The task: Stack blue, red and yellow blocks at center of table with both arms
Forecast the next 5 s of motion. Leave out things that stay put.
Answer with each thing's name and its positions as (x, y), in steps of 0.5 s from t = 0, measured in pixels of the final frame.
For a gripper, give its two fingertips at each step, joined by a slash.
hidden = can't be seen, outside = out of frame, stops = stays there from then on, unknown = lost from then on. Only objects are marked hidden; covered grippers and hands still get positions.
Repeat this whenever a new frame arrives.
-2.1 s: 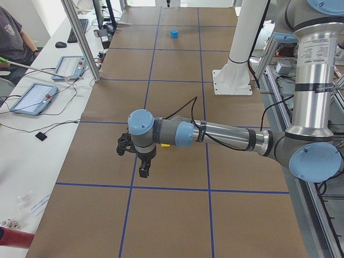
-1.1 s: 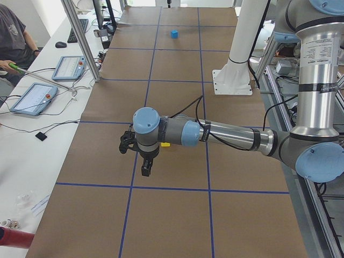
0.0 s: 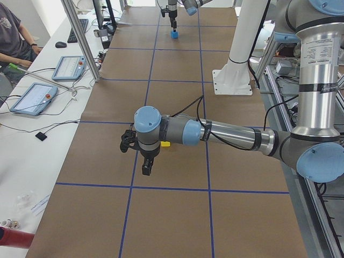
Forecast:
blue block: (174, 34) (174, 34) (174, 34) (171, 41) (167, 48) (164, 59) (163, 72) (162, 77) stops
robot's left gripper: (148, 172)/(154, 154) (148, 171)/(153, 153) (148, 171)/(153, 153) (148, 171)/(154, 153) (148, 170)/(153, 152) (148, 171)/(154, 152) (148, 171)/(154, 152) (148, 171)/(153, 152) (148, 170)/(153, 152) (151, 150)/(155, 134) (165, 130)/(171, 119)
robot's right gripper: (176, 34)/(174, 29) (177, 34)/(174, 30) (177, 35)/(174, 31) (177, 36)/(175, 34) (169, 48)/(169, 46) (162, 67)/(163, 64) (163, 77)/(164, 74) (164, 80)/(166, 76) (164, 81)/(166, 74) (163, 66)/(164, 61) (163, 54)/(164, 50)

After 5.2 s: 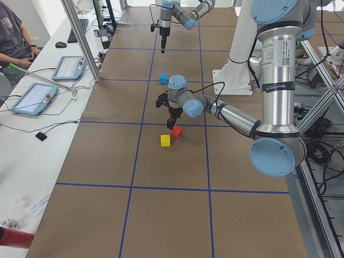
red block: (176, 132) (176, 132) (176, 132) (176, 132) (176, 132) (177, 131) (177, 130) (177, 125) (176, 119) (171, 103) (163, 84)
robot's left gripper: (171, 129)/(178, 119) (175, 131)/(183, 122) (175, 134)/(183, 124) (175, 135)/(183, 125) (176, 135)/(183, 126) (176, 134)/(182, 126) (176, 133)/(182, 126) (175, 134)/(181, 127) (176, 128)/(180, 123) (172, 98)/(174, 92) (163, 76)/(164, 71)
robot's right gripper: (163, 54)/(165, 50) (164, 54)/(165, 50) (164, 54)/(165, 50) (164, 54)/(165, 50) (164, 54)/(165, 50) (164, 55)/(165, 50) (164, 55)/(165, 50) (164, 55)/(165, 50) (165, 55)/(166, 50) (165, 47)/(167, 43) (166, 39)/(166, 34)

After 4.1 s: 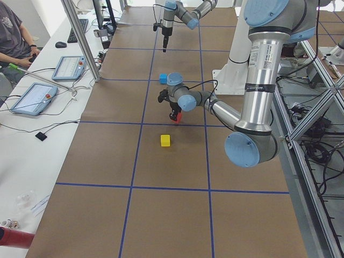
red block: (176, 117) (169, 98) (161, 79) (158, 70) (159, 72) (160, 73) (161, 73) stops
robot's left gripper: (175, 122)/(179, 117) (171, 91)/(172, 85) (160, 74)/(162, 69) (159, 73)/(160, 68) (160, 74)/(160, 69) (162, 76)/(162, 71) (163, 76)/(163, 71) stops
robot's right gripper: (165, 54)/(166, 49) (165, 45)/(166, 40) (166, 38)/(166, 33) stops

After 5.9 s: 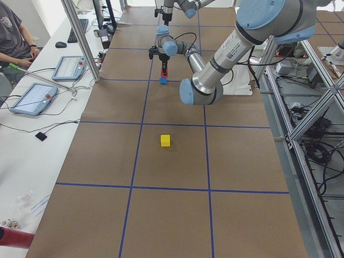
robot's left gripper: (165, 76)/(166, 71) (165, 76)/(166, 72) (165, 76)/(166, 72) (165, 76)/(165, 71) (164, 76)/(165, 71) (164, 76)/(165, 68) (166, 78)/(168, 69) (162, 112)/(165, 101) (157, 142)/(160, 129) (159, 145)/(161, 133) (160, 146)/(161, 134)
robot's right gripper: (166, 38)/(166, 33) (166, 38)/(166, 33) (166, 38)/(166, 33) (166, 38)/(166, 33) (166, 38)/(166, 33) (166, 38)/(166, 33) (165, 34)/(166, 29) (165, 28)/(165, 23) stops

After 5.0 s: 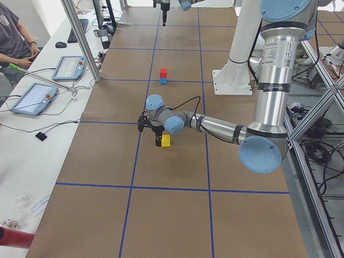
yellow block: (166, 140) (166, 134) (167, 129) (166, 116) (163, 96) (161, 77) (160, 66) stops
robot's left gripper: (160, 146)/(161, 134) (162, 147)/(163, 135) (166, 140)/(167, 133) (162, 112)/(162, 105) (162, 79)/(162, 74) (160, 70)/(160, 65) stops

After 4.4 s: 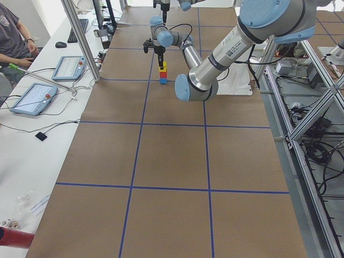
robot's left gripper: (162, 70)/(162, 65) (163, 70)/(163, 66) (163, 70)/(163, 66) (163, 70)/(163, 66) (163, 71)/(163, 64) (165, 70)/(166, 62) (163, 92)/(166, 82) (147, 130)/(154, 118) (134, 158)/(141, 142) (133, 164)/(139, 146) (133, 165)/(139, 147)
robot's right gripper: (165, 27)/(165, 22) (165, 27)/(165, 22) (165, 27)/(165, 22) (165, 27)/(165, 22) (165, 27)/(165, 22) (164, 26)/(164, 21) (164, 20)/(164, 16) (164, 12)/(164, 8) stops

